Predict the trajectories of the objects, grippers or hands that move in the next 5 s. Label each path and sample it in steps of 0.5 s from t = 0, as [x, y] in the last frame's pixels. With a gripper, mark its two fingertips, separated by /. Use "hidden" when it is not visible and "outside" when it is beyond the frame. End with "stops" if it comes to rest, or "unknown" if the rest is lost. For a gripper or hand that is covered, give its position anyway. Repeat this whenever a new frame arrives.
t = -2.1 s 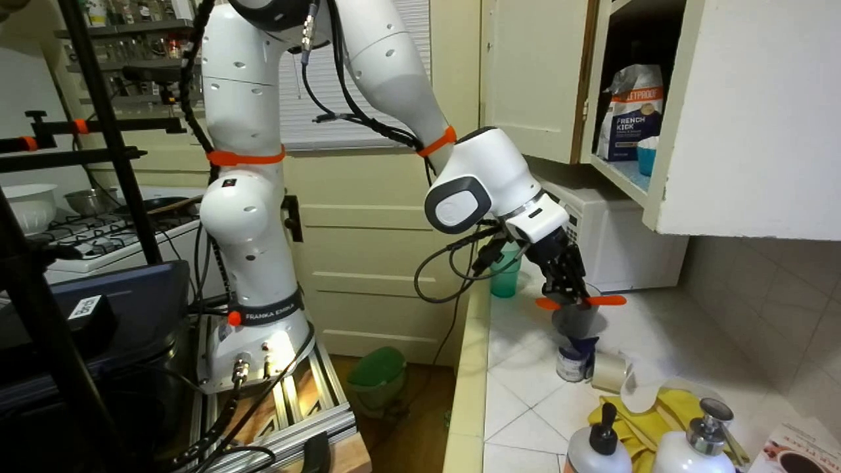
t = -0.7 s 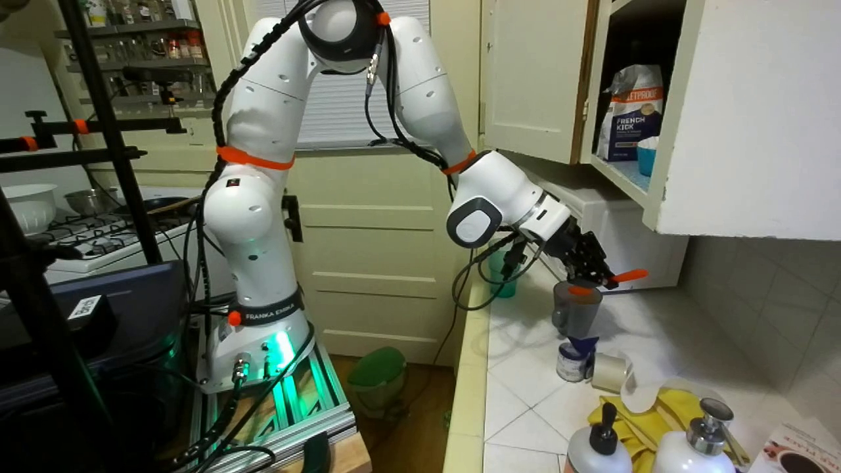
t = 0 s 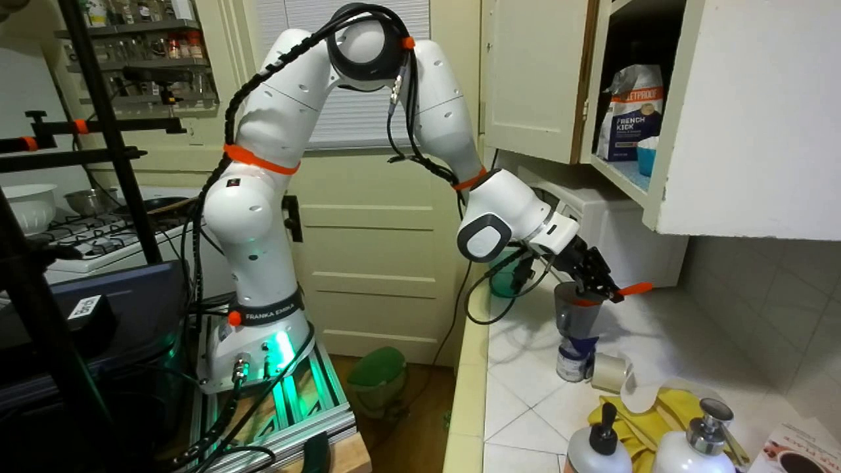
orange plastic spoon: [612, 294] [606, 294] [604, 293] [607, 293] [601, 291] [601, 287] [598, 288] [597, 284] stops
gripper: [619, 301]/[619, 297] [613, 301]/[612, 298] [610, 297]/[610, 294] [614, 300]/[614, 297] [605, 296]/[605, 293] [609, 290]/[609, 287] [601, 294]/[601, 291] [606, 288]/[606, 285] [602, 296]/[601, 293] [603, 286]/[603, 283] [599, 286]/[598, 283]

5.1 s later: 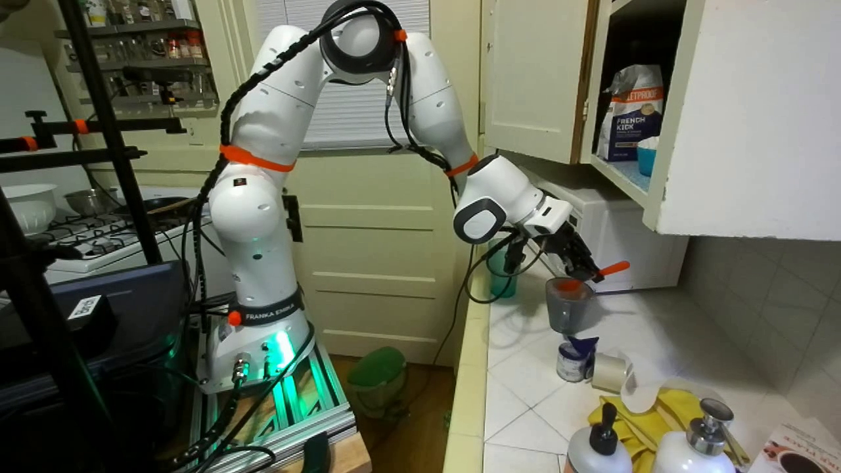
orange plastic spoon: [593, 277] [600, 255] [576, 266] [550, 279] [527, 298] [519, 331] [512, 363] [502, 374] stops
gripper: [600, 281]/[599, 278] [608, 258]/[608, 255] [584, 250]/[585, 246] [546, 264]/[548, 261] [522, 305]/[525, 302] [517, 333]/[521, 330] [513, 360]/[527, 351] [508, 361]/[540, 337] [494, 353]/[520, 325] [490, 357]/[504, 326] [496, 335]/[500, 305]

